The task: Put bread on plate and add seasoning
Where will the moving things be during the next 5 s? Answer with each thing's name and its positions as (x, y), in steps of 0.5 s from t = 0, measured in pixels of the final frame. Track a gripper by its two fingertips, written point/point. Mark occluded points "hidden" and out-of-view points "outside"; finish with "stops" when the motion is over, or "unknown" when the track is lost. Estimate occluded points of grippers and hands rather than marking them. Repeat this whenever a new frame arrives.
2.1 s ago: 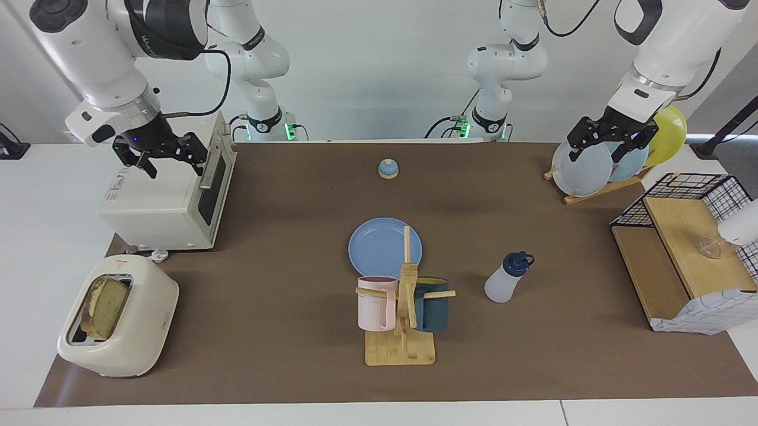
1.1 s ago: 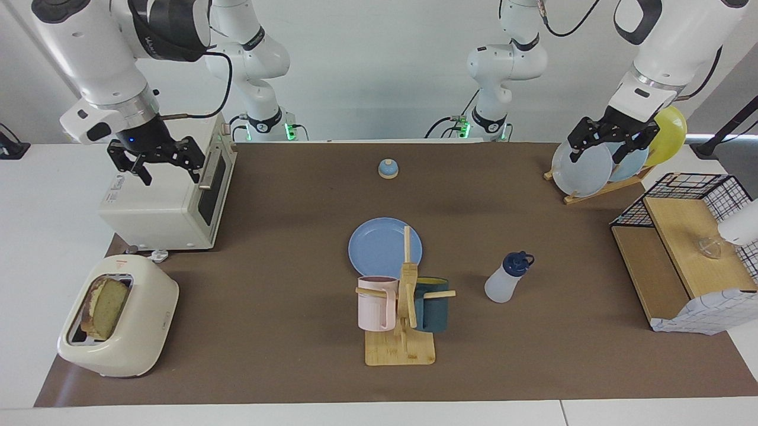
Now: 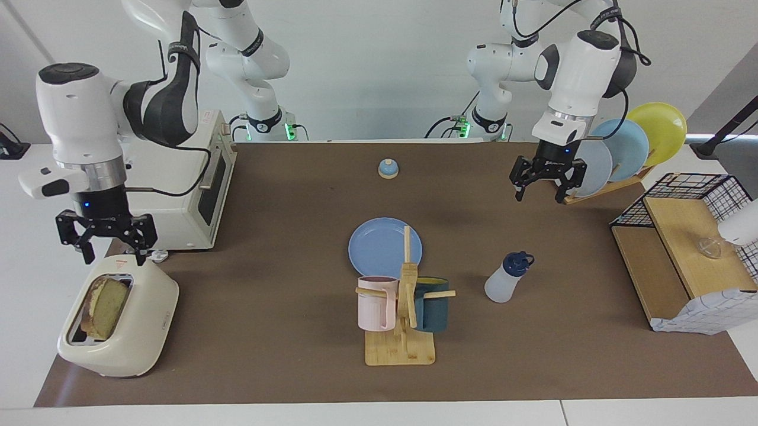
slice of bread: (104, 309) (104, 309) (104, 309) (102, 309) (99, 306) (121, 287) (206, 249) (301, 223) (356, 222) (389, 232) (388, 237)
robot's left gripper: (521, 199)/(558, 200) (500, 201)/(534, 203) (481, 214)/(513, 217) (476, 228)/(508, 231) (476, 241)/(508, 245) (482, 252)/(515, 255) (492, 262)/(525, 264) (491, 271)/(525, 272) (496, 279)/(531, 279) (495, 285)/(530, 285) (495, 285)/(529, 285)
robot's right gripper: (92, 263)/(140, 264) (76, 271)/(123, 274) (77, 280)/(114, 282) (82, 286)/(110, 287) (85, 282)/(91, 283) (117, 253)/(121, 253) (217, 213)/(221, 213) (309, 197)/(312, 197) (363, 204)/(366, 204) (384, 214)/(386, 214) (383, 216)/(386, 216)

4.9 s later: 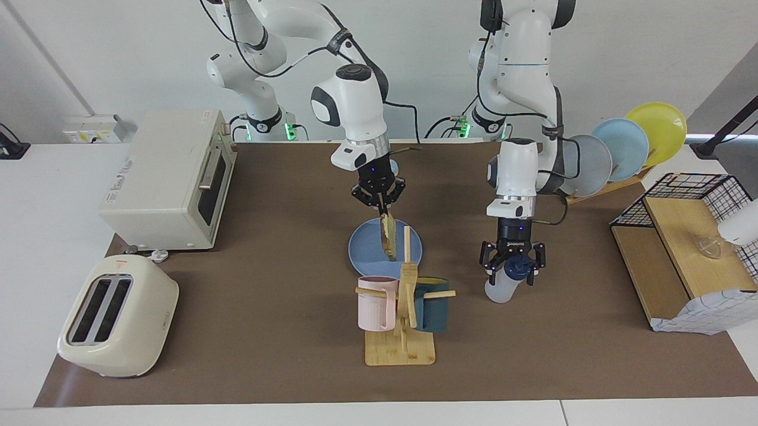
slice of bread: (388, 237) (386, 237) (380, 238) (375, 237) (370, 239) stops
seasoning bottle with blue cap: (507, 277) (507, 277) (507, 277) (507, 277) (508, 279) (512, 285) (521, 290) (524, 267) (524, 235) (522, 200) (514, 181)
robot's left gripper: (495, 285)/(529, 285) (494, 284)/(528, 284) (493, 284)/(527, 284) (497, 287)/(518, 287) (500, 288)/(516, 289) (505, 297)/(521, 297) (510, 297)/(527, 297) (514, 279)/(532, 280) (512, 238)/(529, 242) (512, 200)/(528, 208) (502, 177)/(514, 189)
robot's right gripper: (384, 217)/(386, 216) (378, 216)/(380, 216) (365, 217)/(368, 217) (353, 223)/(356, 223) (350, 224)/(355, 224) (349, 223)/(361, 222) (346, 216)/(374, 215) (345, 214)/(376, 213) (337, 193)/(373, 194) (342, 160)/(377, 158) (358, 146)/(392, 139)

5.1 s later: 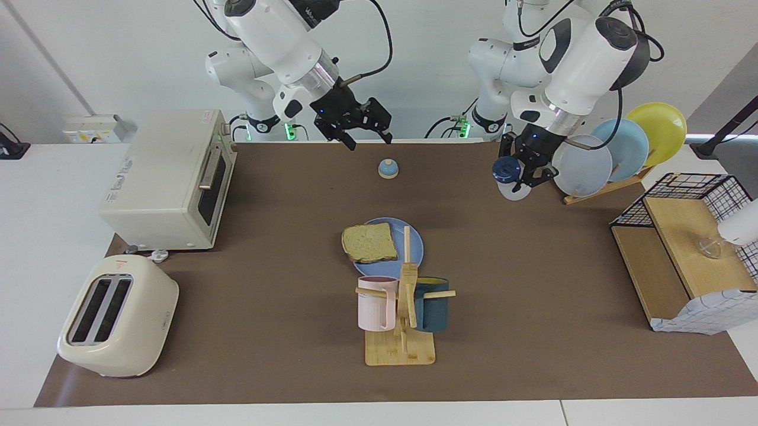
seasoning bottle with blue cap: (512, 178) (486, 159) (483, 153) stops
robot's left gripper: (496, 172)/(506, 183) (482, 159)/(489, 171) (481, 153)/(485, 166) stops
robot's right gripper: (369, 135)/(403, 125) (398, 143)/(435, 130) (446, 132)/(475, 119) (451, 136)/(473, 126) (459, 132)/(478, 124) (459, 133)/(475, 126) (461, 132)/(471, 128) (463, 132)/(468, 130) (463, 131)/(468, 130) stops

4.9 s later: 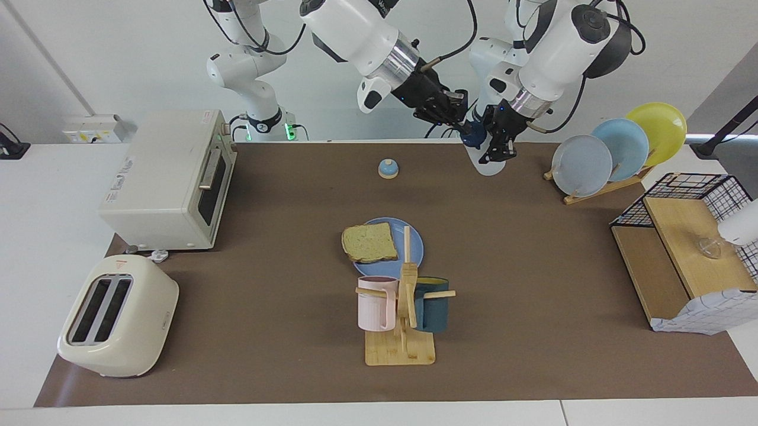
robot's right gripper: (469, 132)/(469, 132) (459, 137)/(471, 134) (463, 128)/(481, 122) (457, 130)/(473, 125) (460, 126)/(475, 122) (461, 127)/(472, 123) (461, 128)/(471, 124) (462, 129)/(468, 127) (466, 129)/(472, 127) (470, 132)/(475, 132) (476, 137)/(480, 137)

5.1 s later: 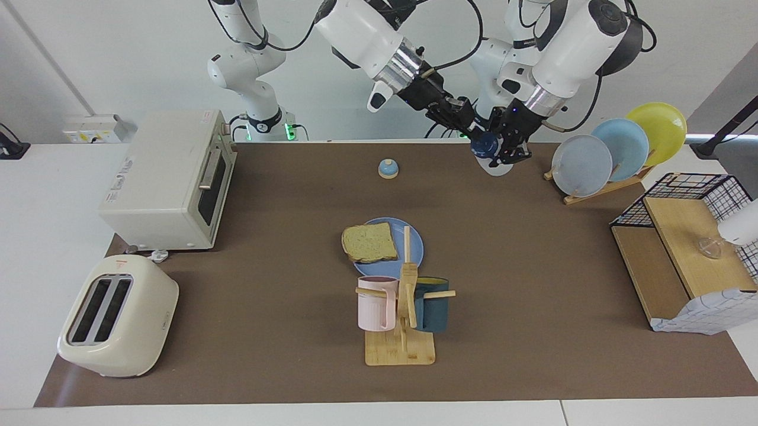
seasoning bottle with blue cap: (491, 154) (483, 151) (483, 150) (483, 151) (474, 158) (458, 168) (445, 185) (439, 197) (432, 200) (426, 198) (419, 200)
robot's left gripper: (486, 152)/(493, 165) (479, 149)/(484, 162) (478, 149)/(484, 162) (478, 150)/(484, 163) (473, 155)/(480, 168) (456, 167)/(464, 178) (444, 185)/(450, 195) (442, 199)/(446, 209) (436, 204)/(438, 214) (436, 202)/(435, 211) (428, 201)/(426, 210)
robot's right gripper: (477, 138)/(481, 138) (482, 143)/(484, 143) (465, 146)/(484, 142) (375, 182)/(411, 173) (259, 197)/(299, 195) (211, 164)/(253, 166) (186, 160)/(229, 162) (187, 168)/(229, 169) (182, 167)/(225, 168) (176, 167)/(219, 168) (173, 167)/(215, 168)

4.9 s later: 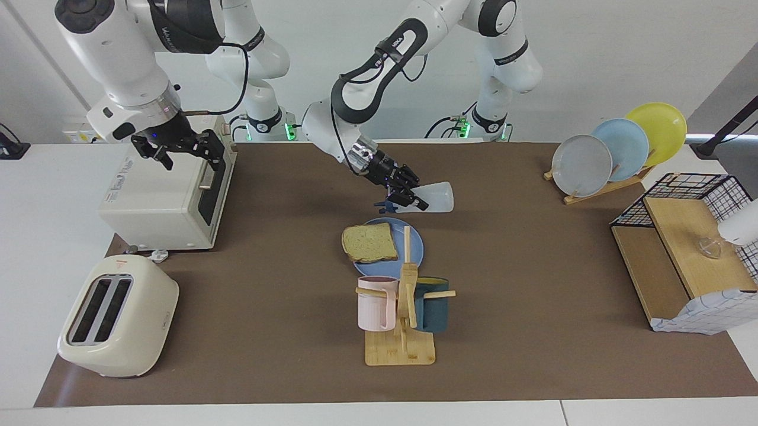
seasoning bottle with blue cap: (419, 199) (419, 201) (418, 201) (432, 208) (421, 203) (412, 198) (427, 209) (439, 219) (429, 212) (441, 220) (436, 221)
robot's left gripper: (429, 200)/(427, 208) (426, 202)/(422, 211) (427, 201)/(421, 209) (439, 208)/(434, 216) (437, 210)/(432, 217) (412, 194)/(405, 200) (438, 212)/(433, 219) (448, 219)/(445, 228) (438, 213)/(434, 222) (453, 223)/(451, 232) (470, 237)/(468, 247)

